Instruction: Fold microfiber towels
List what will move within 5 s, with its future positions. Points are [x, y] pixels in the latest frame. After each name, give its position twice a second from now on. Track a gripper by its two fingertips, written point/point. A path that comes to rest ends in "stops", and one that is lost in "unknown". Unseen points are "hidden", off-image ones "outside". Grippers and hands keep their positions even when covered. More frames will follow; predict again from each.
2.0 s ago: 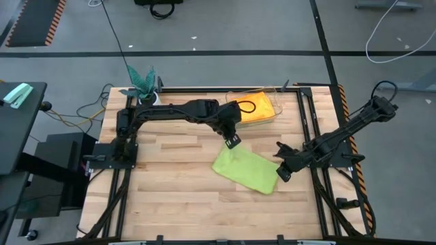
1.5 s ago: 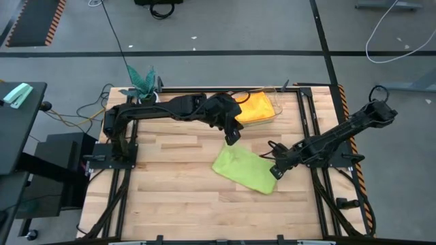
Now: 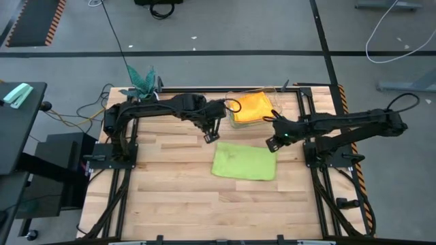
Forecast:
robot's left gripper: [210, 123]/[210, 124] [205, 144]/[205, 144] [211, 149]/[213, 150] [208, 145]/[210, 146] [210, 153]/[214, 154] [213, 156]/[218, 158] [214, 156]/[220, 158] [217, 157]/[223, 159] [221, 157]/[224, 158] [225, 155]/[225, 155] [224, 151]/[224, 152]
robot's right gripper: [271, 142]/[272, 142] [280, 160]/[280, 160] [278, 161]/[279, 160] [269, 156]/[270, 156] [266, 158]/[267, 157] [264, 161]/[265, 159] [262, 160]/[263, 158] [260, 159]/[262, 158] [264, 162]/[266, 161] [265, 163]/[266, 161] [260, 160]/[260, 160]

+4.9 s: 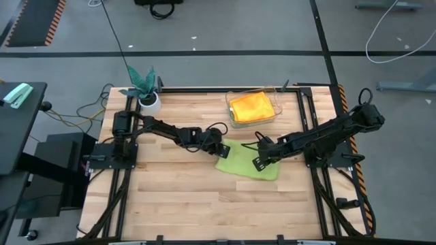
green microfiber towel: [248, 160] [241, 159] [238, 157] [239, 157] [241, 156] [242, 156] [241, 157] [245, 158] [249, 162] [255, 168] [259, 174]
robot's left gripper: [225, 152]/[225, 152] [219, 148]/[219, 148] [219, 148]/[219, 148] [221, 147]/[221, 147] [227, 145]/[227, 145] [232, 144]/[233, 144] [235, 149]/[235, 149] [238, 149]/[238, 149] [249, 154]/[249, 154] [257, 163]/[257, 163] [257, 171]/[257, 171]
robot's right gripper: [260, 161]/[260, 161] [253, 163]/[254, 163] [246, 159]/[246, 159] [259, 155]/[259, 154] [263, 159]/[263, 159] [257, 159]/[257, 159] [257, 156]/[257, 156] [269, 153]/[269, 153] [272, 158]/[272, 158] [276, 159]/[276, 158] [274, 153]/[274, 153]

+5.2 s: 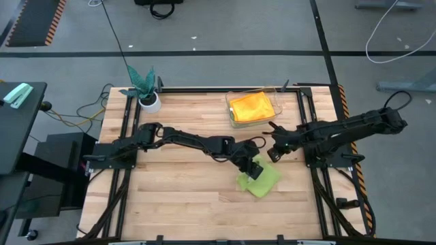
green microfiber towel: [260, 176] [260, 180] [262, 184] [264, 188] [266, 192] [266, 191] [265, 191] [265, 191] [264, 190] [261, 187] [257, 183]
robot's left gripper: [258, 174]/[259, 174] [258, 179]/[258, 179] [261, 185]/[261, 185] [263, 185]/[264, 186] [265, 189]/[266, 189] [261, 184]/[262, 185] [261, 185]/[262, 185] [261, 184]/[262, 184] [261, 183]/[262, 184] [258, 180]/[259, 180] [251, 173]/[251, 174]
robot's right gripper: [272, 151]/[272, 151] [267, 142]/[267, 142] [267, 143]/[267, 143] [264, 143]/[264, 143] [264, 142]/[264, 142] [265, 142]/[265, 142] [281, 149]/[281, 149] [298, 181]/[298, 181] [290, 196]/[290, 196] [277, 193]/[277, 193] [266, 188]/[266, 188]

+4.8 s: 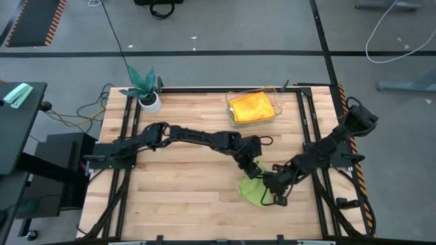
green microfiber towel: [259, 184] [252, 180] [245, 174] [244, 173] [245, 174] [252, 177] [256, 180] [256, 182] stops
robot's left gripper: [255, 174]/[256, 175] [246, 169]/[246, 170] [240, 163]/[241, 164] [239, 162]/[240, 163] [242, 166]/[242, 166] [252, 170]/[253, 170] [256, 171]/[257, 172] [258, 181]/[260, 183] [262, 181]/[263, 183] [251, 171]/[252, 172] [252, 183]/[253, 183]
robot's right gripper: [270, 190]/[270, 190] [262, 183]/[262, 183] [255, 174]/[255, 174] [254, 171]/[254, 171] [263, 178]/[263, 176] [268, 177]/[269, 176] [268, 176]/[268, 175] [268, 176]/[268, 176] [272, 170]/[273, 169] [270, 174]/[270, 174] [280, 180]/[280, 180]

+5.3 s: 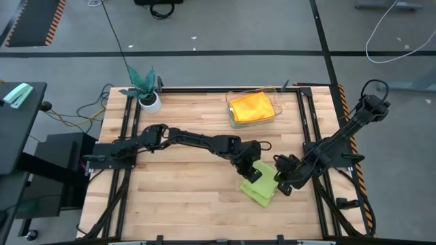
green microfiber towel: [262, 183] [262, 183] [262, 183] [262, 184] [264, 186] [268, 190] [272, 193] [273, 193] [273, 193] [274, 192] [268, 181]
robot's left gripper: [254, 180]/[254, 181] [246, 169]/[247, 170] [246, 166]/[249, 168] [245, 169]/[251, 172] [250, 175]/[256, 177] [253, 179]/[259, 181] [256, 184]/[261, 185] [256, 182]/[260, 183] [257, 181]/[260, 181] [261, 178]/[261, 178] [256, 167]/[256, 167]

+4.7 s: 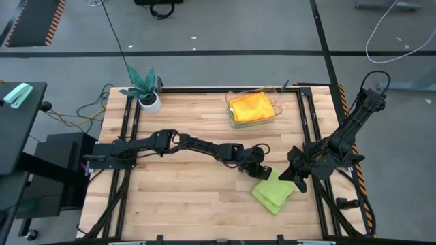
green microfiber towel: [274, 191] [265, 176] [260, 171] [260, 171] [261, 172] [263, 174] stops
robot's left gripper: [261, 177]/[262, 177] [250, 161]/[250, 161] [247, 159]/[249, 160] [247, 158]/[251, 161] [248, 163]/[252, 166] [251, 164]/[255, 166] [252, 164]/[255, 167] [253, 164]/[256, 167] [254, 166]/[258, 169] stops
robot's right gripper: [279, 179]/[279, 179] [276, 172]/[276, 171] [275, 171]/[275, 170] [275, 171]/[275, 170] [289, 184]/[289, 184] [287, 185]/[287, 185] [282, 186]/[282, 186] [275, 181]/[275, 181] [274, 179]/[274, 179] stops

